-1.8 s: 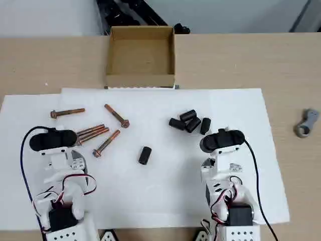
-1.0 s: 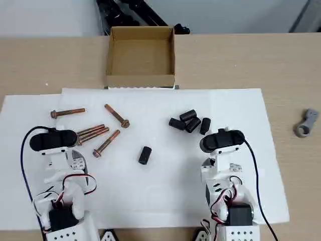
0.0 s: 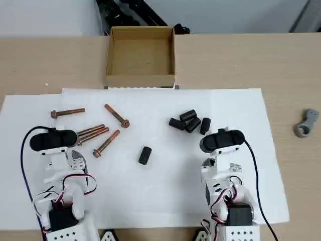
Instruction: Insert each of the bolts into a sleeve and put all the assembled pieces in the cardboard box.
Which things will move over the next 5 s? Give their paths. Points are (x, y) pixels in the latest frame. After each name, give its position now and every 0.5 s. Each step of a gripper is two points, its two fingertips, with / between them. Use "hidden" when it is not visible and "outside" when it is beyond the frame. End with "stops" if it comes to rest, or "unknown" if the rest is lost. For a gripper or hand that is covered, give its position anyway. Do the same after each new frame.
left gripper: (66, 142)/(71, 141) (71, 142)/(76, 141) (75, 140)/(80, 140) (41, 116)/(47, 115) (50, 121)/(57, 116) (40, 119)/(50, 108) (49, 123)/(60, 110) (51, 122)/(59, 110) (52, 121)/(58, 109) (55, 121)/(60, 108) (60, 122)/(64, 108)
right gripper: (209, 142)/(215, 141) (203, 143)/(208, 141) (204, 139)/(210, 137) (196, 123)/(204, 121) (181, 116)/(194, 111) (178, 112)/(194, 108) (179, 119)/(194, 114) (179, 120)/(194, 115) (179, 120)/(195, 115) (182, 120)/(197, 115) (186, 120)/(201, 116)

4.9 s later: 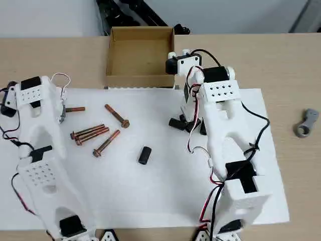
copper flange bolt: (68, 110) (68, 111) (68, 111) (68, 111) (68, 112) (68, 114) (66, 110) (62, 101) (61, 114) (57, 132) (55, 134)
left gripper: (60, 123)/(64, 108) (60, 121)/(64, 107) (59, 120)/(64, 105) (59, 119)/(64, 103) (58, 118)/(63, 105) (58, 117)/(62, 108) (57, 110)/(61, 104) (54, 96)/(61, 92) (54, 107)/(61, 104) (50, 125)/(57, 122) (48, 127)/(55, 124)
right gripper: (186, 119)/(201, 115) (186, 120)/(201, 116) (186, 120)/(201, 116) (186, 121)/(201, 117) (186, 121)/(201, 117) (186, 121)/(201, 117) (183, 123)/(199, 119) (177, 129)/(192, 124) (158, 138)/(174, 133) (135, 147)/(153, 141) (132, 153)/(150, 148)

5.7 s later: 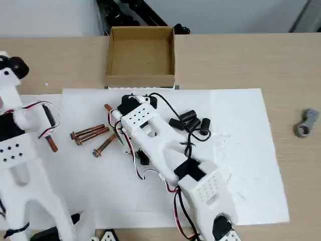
copper flange bolt: (48, 137) (56, 109) (71, 84) (110, 72) (134, 73) (143, 79) (151, 83) (158, 89) (159, 91) (160, 93) (159, 97)
black cylindrical sleeve: (143, 156) (149, 140) (154, 126) (157, 117) (159, 115) (161, 118) (160, 119) (160, 119) hidden hidden hidden
left gripper: (40, 131)/(47, 127) (48, 105)/(59, 102) (63, 82)/(77, 81) (103, 71)/(117, 69) (128, 72)/(141, 71) (138, 76)/(151, 77) (145, 79)/(158, 82) (152, 85)/(166, 89) (154, 87)/(167, 91) (155, 89)/(168, 93) (153, 94)/(166, 98)
right gripper: (136, 156)/(149, 153) (141, 143)/(156, 136) (145, 130)/(161, 120) (145, 116)/(161, 108) (147, 112)/(162, 105) (149, 115)/(163, 107) (149, 117)/(162, 108) stops

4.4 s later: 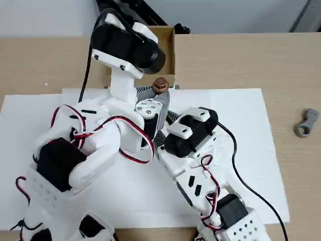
copper flange bolt: (160, 92) (159, 96) (158, 100) hidden (164, 79) (157, 64) (150, 45) (156, 53) hidden (160, 61) (160, 61)
black cylindrical sleeve: hidden hidden hidden hidden (165, 84) (158, 67) (150, 45) (156, 54) hidden (160, 61) (160, 61)
left gripper: (155, 88)/(168, 92) (154, 93)/(166, 97) (152, 98)/(165, 101) (147, 103)/(170, 107) (97, 94)/(124, 93) (66, 96)/(89, 90) (70, 112)/(90, 105) (72, 132)/(91, 126) (78, 135)/(96, 129) (99, 125)/(117, 125) (97, 143)/(113, 149)
right gripper: (149, 117)/(162, 108) (149, 117)/(162, 109) (149, 118)/(162, 110) (149, 118)/(162, 110) (153, 96)/(166, 89) (150, 65)/(162, 60) (144, 44)/(155, 40) (150, 52)/(162, 49) (151, 33)/(170, 30) (181, 36)/(200, 34) (188, 37)/(206, 36)

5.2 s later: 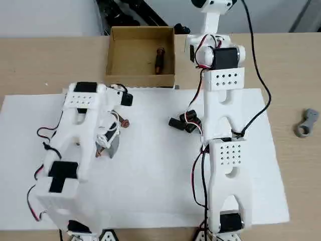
copper flange bolt: (92, 136) hidden hidden hidden (89, 118) (89, 119) (89, 124) (81, 124) (101, 128) (119, 123) (122, 122)
copper flange bolt: (106, 144) hidden (101, 137) (99, 135) stops
left gripper: (96, 150)/(111, 158) (95, 143)/(111, 150) (92, 140)/(107, 145) (87, 134)/(101, 140) (83, 128)/(96, 134) (82, 119)/(93, 127) (87, 115)/(91, 129) (79, 119)/(82, 127) (93, 132)/(94, 141) (94, 122)/(104, 133) (102, 121)/(120, 117)
right gripper: (191, 38)/(209, 37) (191, 38)/(209, 37) (187, 43)/(205, 41) (186, 43)/(204, 41) (186, 43)/(204, 41) (186, 44)/(204, 42) stops

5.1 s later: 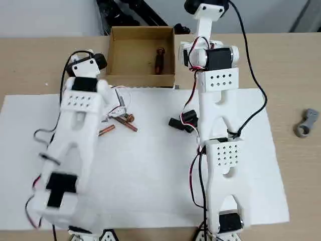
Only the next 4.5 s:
copper flange bolt: (122, 122) (123, 122) (123, 121) (115, 128) (114, 128) (111, 130) (108, 132) (96, 121) (85, 115) (74, 132)
copper flange bolt: (121, 112) (121, 112) (121, 112) (115, 118) stops
left gripper: (104, 121)/(123, 113) (108, 117)/(124, 107) (107, 119)/(122, 108) (110, 130)/(122, 122) (102, 131)/(114, 124) (100, 132)/(110, 126) (99, 134)/(107, 128) (89, 117)/(97, 114) (79, 108)/(87, 106) (70, 123)/(78, 123)
right gripper: (185, 45)/(203, 44) (185, 46)/(203, 44) (185, 47)/(203, 45) (185, 47)/(203, 45) (185, 47)/(203, 45) (185, 47)/(203, 45) (185, 47)/(203, 46) (184, 50)/(202, 49) (183, 60)/(200, 61) (181, 100)/(195, 105)

